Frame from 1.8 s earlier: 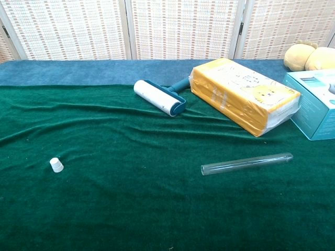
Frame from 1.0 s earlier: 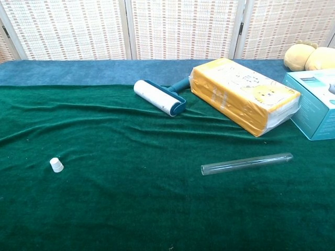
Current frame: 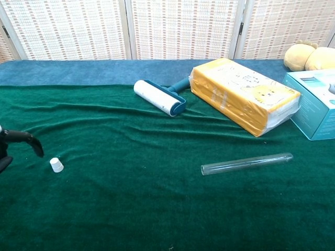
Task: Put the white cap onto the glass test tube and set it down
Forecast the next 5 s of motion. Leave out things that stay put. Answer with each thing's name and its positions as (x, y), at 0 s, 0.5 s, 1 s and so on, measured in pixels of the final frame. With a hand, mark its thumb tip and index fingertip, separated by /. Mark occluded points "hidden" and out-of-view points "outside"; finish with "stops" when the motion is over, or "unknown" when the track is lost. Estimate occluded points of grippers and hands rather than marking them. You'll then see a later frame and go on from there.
white cap: (57, 165) (57, 165) (54, 165) (48, 165) (47, 163) (40, 160) (35, 159) stops
left robot hand: (12, 158)/(42, 156) (24, 164)/(54, 161) (29, 168)/(58, 164) (20, 164)/(47, 161) (27, 166)/(54, 163) (15, 160)/(42, 157) (5, 156)/(32, 154) (12, 164)/(39, 138) (24, 163)/(42, 144) (35, 163)/(45, 151) (35, 161)/(44, 152)

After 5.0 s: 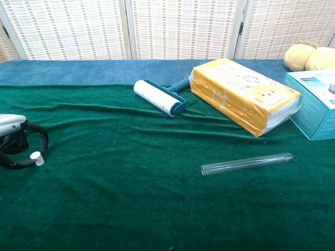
white cap: (37, 158) (37, 158) (37, 158) (32, 144) (28, 138) (25, 143) (25, 147) (24, 147) (21, 135) (28, 94) (51, 62)
glass test tube: (247, 164) (247, 164) (247, 164) (247, 164) (247, 164) (247, 164) (247, 164) (246, 164) (236, 158) (199, 137) (158, 118)
left robot hand: (35, 161)/(44, 152) (35, 160)/(42, 154) (35, 160)/(40, 153) (29, 146)/(34, 139) (24, 140)/(29, 132) (21, 145)/(27, 136) (20, 150)/(27, 141) (20, 150)/(26, 141) (17, 137)/(23, 128) (23, 97)/(28, 88) (44, 65)/(50, 54)
right robot hand: outside outside outside outside (306, 140)/(285, 118) (277, 154)/(260, 136) (251, 167)/(240, 155) (247, 170)/(239, 160) (237, 165)/(231, 156) (201, 145)/(197, 135) (160, 127)/(158, 117)

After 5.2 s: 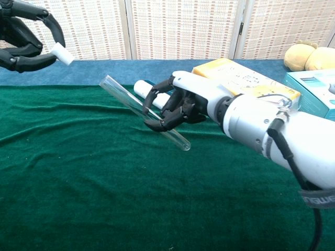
white cap: (62, 54) (79, 59) (78, 58) (77, 57) (77, 58) (79, 59) (80, 61) (81, 59) (82, 61) (97, 84) (148, 134)
glass test tube: (145, 112) (133, 108) (131, 106) (128, 105) (128, 104) (127, 103) (123, 102) (121, 101) (121, 99) (143, 107) (191, 136)
left robot hand: (55, 57)/(61, 47) (73, 63)/(79, 51) (71, 61)/(78, 50) (70, 60)/(77, 49) (70, 61)/(77, 50) (72, 63)/(79, 52) (74, 64)/(81, 53) (76, 63)/(82, 52) (75, 67)/(93, 52) (65, 77)/(85, 14) (47, 88)/(64, 32)
right robot hand: (146, 122)/(145, 113) (133, 117)/(133, 109) (131, 115)/(131, 107) (129, 115)/(129, 106) (129, 114)/(128, 106) (128, 113)/(128, 105) (124, 111)/(124, 103) (121, 110)/(121, 102) (121, 108)/(121, 101) (143, 115)/(142, 107) (189, 143)/(186, 134)

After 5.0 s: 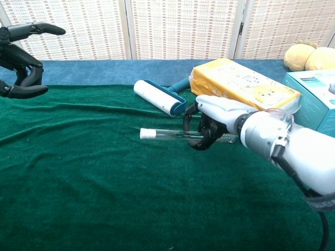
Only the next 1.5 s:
white cap: (148, 134) (156, 151) (172, 169) (172, 169)
glass test tube: (191, 136) (195, 145) stops
left robot hand: (47, 88)/(64, 32) (44, 96)/(61, 41) (34, 102)/(52, 48) (0, 118)/(17, 66)
right robot hand: (189, 143)/(186, 134) (194, 148)/(189, 140) (211, 125)/(197, 123) (260, 84)/(240, 82)

